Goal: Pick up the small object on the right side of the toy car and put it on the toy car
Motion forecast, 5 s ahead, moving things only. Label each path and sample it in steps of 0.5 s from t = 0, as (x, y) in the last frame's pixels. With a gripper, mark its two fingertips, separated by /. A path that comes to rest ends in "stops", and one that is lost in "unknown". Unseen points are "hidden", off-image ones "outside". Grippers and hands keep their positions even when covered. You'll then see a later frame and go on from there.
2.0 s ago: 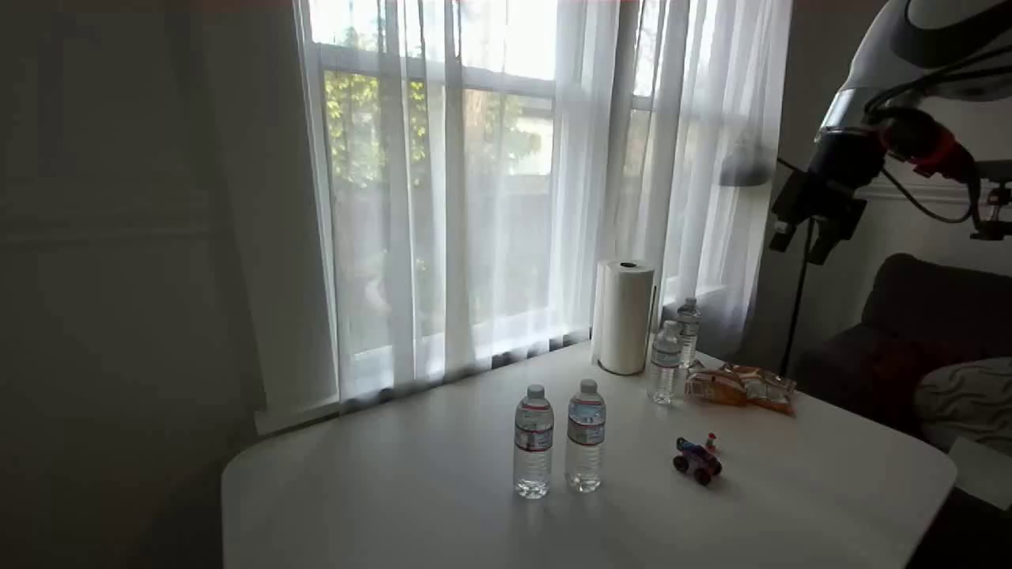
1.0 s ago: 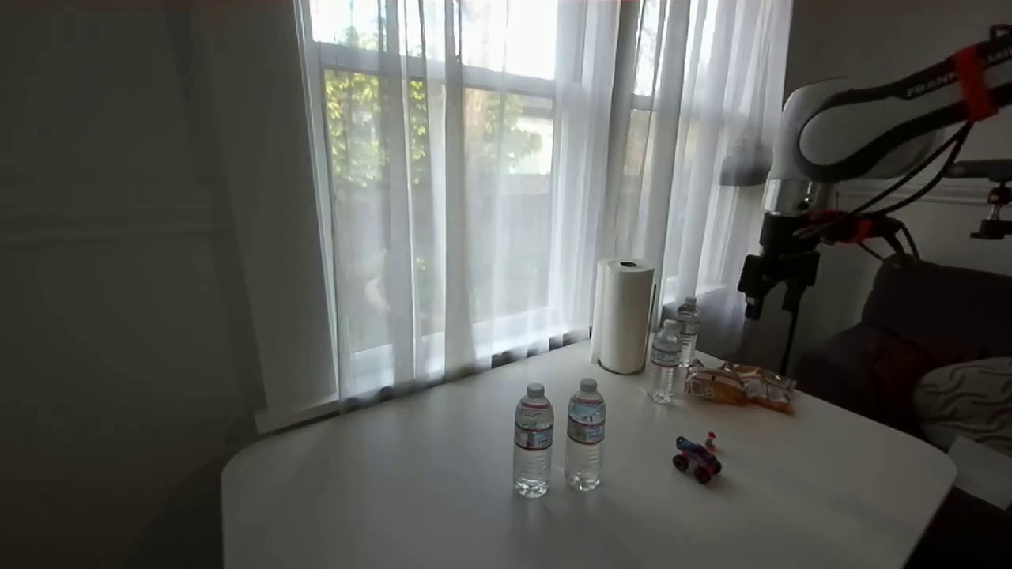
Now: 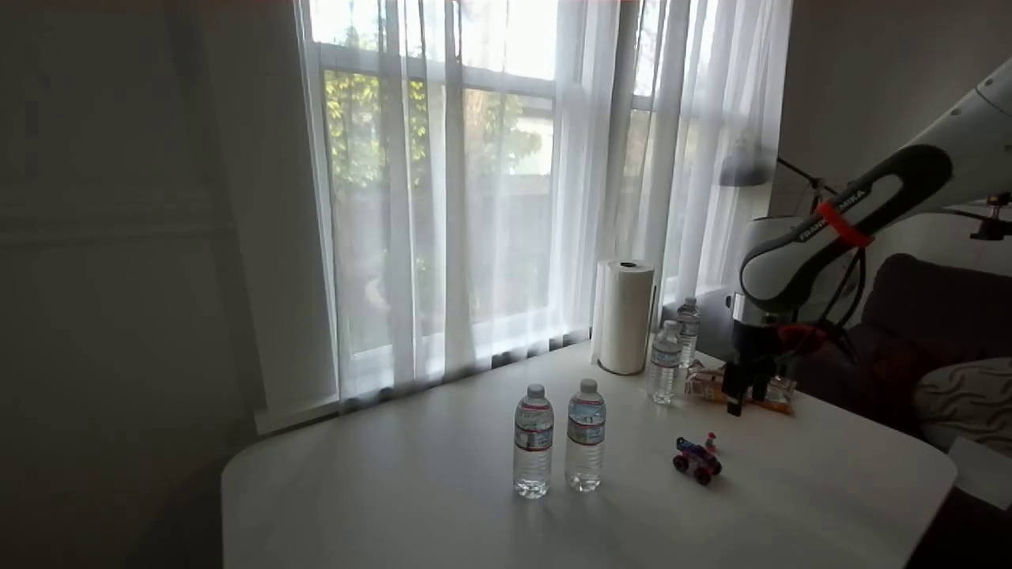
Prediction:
small red-capped toy figure: (710, 444) (710, 444) (710, 444) (710, 444) (710, 444) (710, 444) (709, 442) (705, 437) (699, 426) stops
gripper: (758, 399)/(736, 413) (756, 406)/(733, 420) (750, 406)/(731, 422) (739, 416)/(725, 433) (727, 422)/(715, 439) (716, 430)/(708, 440) (712, 435)/(710, 438) (707, 431)/(705, 434) (702, 420)/(700, 423) (694, 420)/(692, 423) (694, 426)/(690, 428)

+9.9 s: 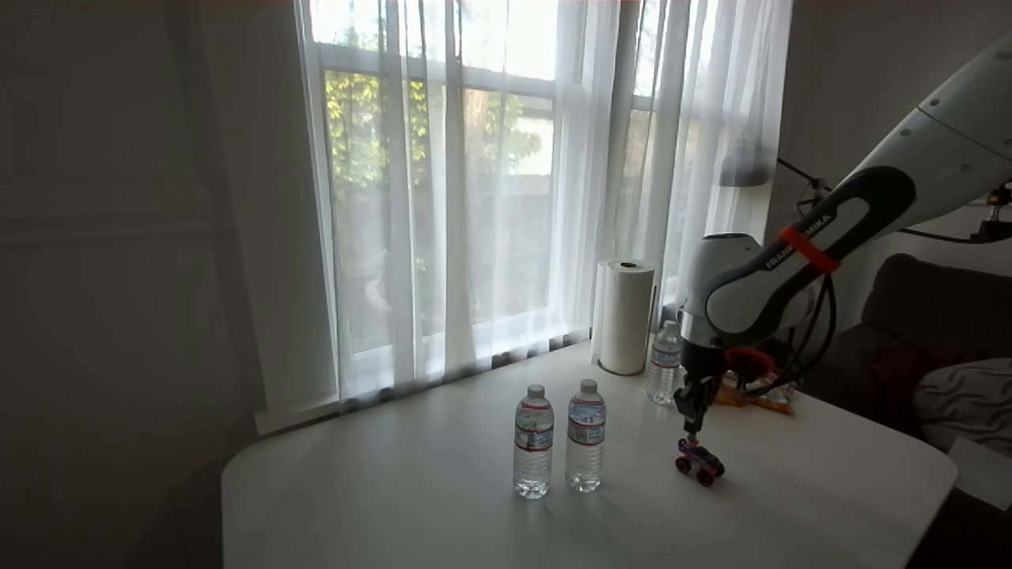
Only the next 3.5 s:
gripper: (694, 428)/(691, 431) (694, 428)/(691, 431) (694, 428)/(690, 430) (693, 428)/(689, 431) (693, 430)/(690, 432) (695, 429)/(688, 433) (703, 422)/(683, 434) (704, 397)/(679, 413)

